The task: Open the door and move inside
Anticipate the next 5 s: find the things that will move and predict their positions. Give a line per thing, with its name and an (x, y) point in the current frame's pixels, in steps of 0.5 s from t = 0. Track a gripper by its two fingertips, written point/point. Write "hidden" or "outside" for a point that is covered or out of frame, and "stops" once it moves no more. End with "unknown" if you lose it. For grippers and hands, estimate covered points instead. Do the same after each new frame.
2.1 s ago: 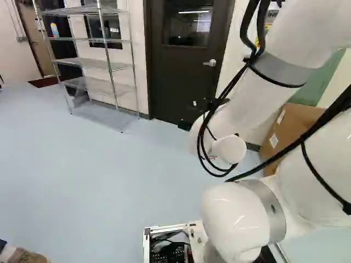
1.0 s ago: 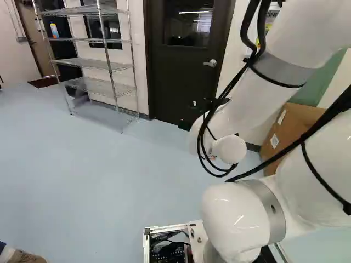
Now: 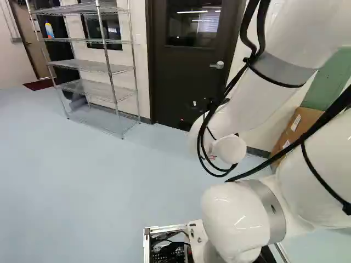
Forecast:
dark door with window: (189, 61) (183, 63) (178, 65) (168, 68) (156, 71) (143, 75) (130, 80) (126, 83) (128, 85) stops
robot's right gripper: (182, 119)/(205, 118) (182, 119)/(205, 118) (182, 119)/(205, 118) (182, 119)/(205, 118) (182, 119)/(205, 118) (182, 119)/(205, 118) (182, 119)/(205, 118) (182, 119)/(205, 118) (181, 119)/(205, 118) (181, 116)/(204, 115) (181, 108)/(204, 108)

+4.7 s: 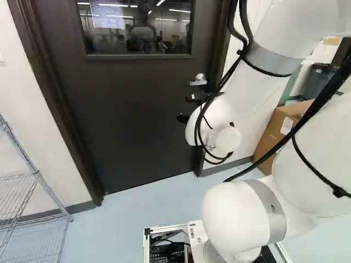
robot's right gripper: (181, 113)/(204, 112) (181, 105)/(204, 104) (182, 97)/(205, 96) (183, 89)/(206, 88) (182, 82)/(204, 80) (179, 75)/(201, 72) (178, 71)/(199, 67) (177, 70)/(198, 67) (177, 75)/(198, 72) (175, 80)/(195, 77) (174, 86)/(193, 82)

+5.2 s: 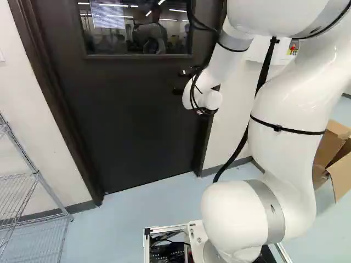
dark door with window: (129, 85) (129, 85) (128, 84) (129, 84) (129, 84) (128, 84) (128, 83) (126, 82) (125, 81) (123, 80) (121, 78)
robot's right gripper: (174, 88)/(193, 85) (178, 93)/(196, 90) (178, 97)/(196, 94) (177, 97)/(196, 94) (175, 96)/(193, 93) (174, 94)/(191, 91) (172, 93)/(190, 90) (171, 92)/(188, 88) (168, 90)/(184, 87) (166, 88)/(181, 85) (164, 87)/(179, 84)

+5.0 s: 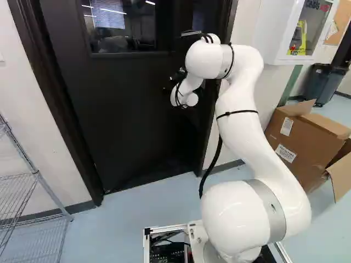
robot's right gripper: (164, 87)/(179, 84) (164, 88)/(180, 84) (166, 89)/(182, 86) (168, 91)/(185, 89) (171, 93)/(189, 91) (173, 95)/(192, 94) (175, 98)/(195, 97) (178, 101)/(199, 100) (179, 104)/(201, 103) stops

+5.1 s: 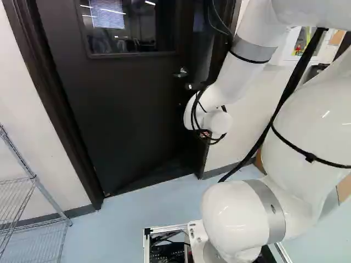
dark door with window: (122, 80) (116, 84) (114, 88) (116, 92) (122, 95) (126, 96) (126, 96) (126, 96) (126, 96) (125, 96) (122, 94)
robot's right gripper: (179, 104)/(201, 103) (179, 104)/(201, 103) (179, 104)/(201, 103) (179, 104)/(201, 103) (179, 104)/(201, 103) (179, 104)/(201, 103) (179, 104)/(200, 102) (177, 103)/(198, 102) (173, 103)/(195, 104) (169, 104)/(190, 105) (163, 103)/(184, 105)

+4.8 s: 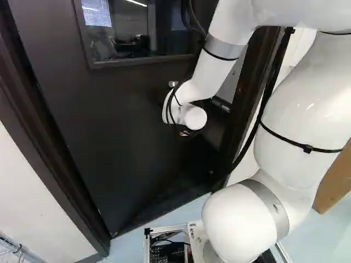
dark door with window: (124, 95) (119, 93) (114, 91) (109, 89) (104, 88) (99, 87) (93, 87) (89, 87) (84, 87) (78, 88) (72, 89)
robot's right gripper: (165, 103)/(187, 105) (158, 102)/(179, 104) (150, 102)/(171, 102) (141, 101)/(162, 101) (131, 101)/(152, 100) (121, 101)/(142, 99) (112, 102)/(133, 98) (105, 103)/(126, 98) (98, 104)/(120, 98) (91, 106)/(113, 98) (85, 107)/(107, 98)

